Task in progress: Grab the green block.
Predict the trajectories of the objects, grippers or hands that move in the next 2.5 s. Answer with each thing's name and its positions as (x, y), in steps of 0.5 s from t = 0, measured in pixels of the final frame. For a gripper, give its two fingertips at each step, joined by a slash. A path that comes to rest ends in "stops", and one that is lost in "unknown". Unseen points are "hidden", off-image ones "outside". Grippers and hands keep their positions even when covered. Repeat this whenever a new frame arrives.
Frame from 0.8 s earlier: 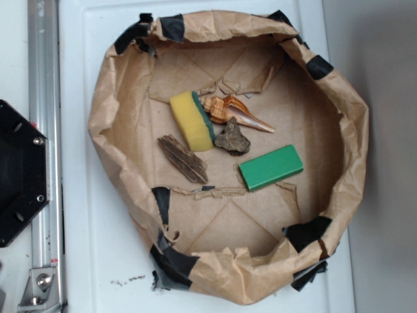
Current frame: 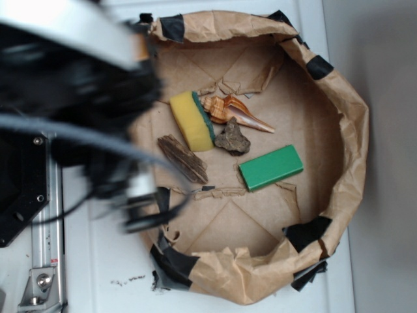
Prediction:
black robot gripper: (114, 88)/(124, 156) (190, 100)/(201, 167) (266, 112)/(279, 177) (254, 128)/(265, 188) (262, 138)/(272, 190) (271, 149)/(280, 182)

